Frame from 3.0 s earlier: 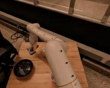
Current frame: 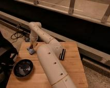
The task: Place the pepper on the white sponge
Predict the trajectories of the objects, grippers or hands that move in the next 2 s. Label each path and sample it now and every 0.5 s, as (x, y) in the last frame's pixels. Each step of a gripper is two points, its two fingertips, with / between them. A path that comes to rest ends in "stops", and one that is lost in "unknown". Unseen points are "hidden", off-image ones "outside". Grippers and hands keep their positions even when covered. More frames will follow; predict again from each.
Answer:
red pepper: (31, 47) (29, 50) (29, 50) (28, 50) (29, 49)
robot's right gripper: (33, 47)/(32, 46) (31, 50)/(30, 50) (31, 51)/(28, 49) (33, 53)/(26, 48) (34, 52)/(26, 46)

